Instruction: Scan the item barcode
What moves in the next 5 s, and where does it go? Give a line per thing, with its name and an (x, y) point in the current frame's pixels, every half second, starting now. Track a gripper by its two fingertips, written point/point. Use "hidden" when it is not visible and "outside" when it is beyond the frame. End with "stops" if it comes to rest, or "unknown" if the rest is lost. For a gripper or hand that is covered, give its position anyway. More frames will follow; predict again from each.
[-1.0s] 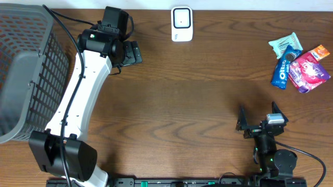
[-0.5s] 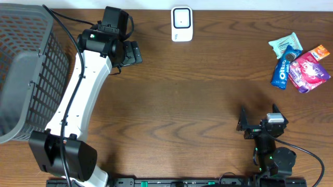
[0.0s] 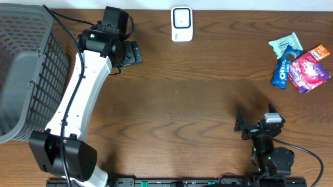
left gripper: (102, 35)/(135, 43) (102, 35)/(135, 43) (102, 35)/(135, 43) (102, 35)/(135, 43) (102, 39)/(135, 46) (100, 57)/(133, 64) (98, 76)/(131, 82) (96, 98)/(129, 105) (89, 105)/(120, 107) (82, 106)/(113, 105) (81, 106)/(111, 105)

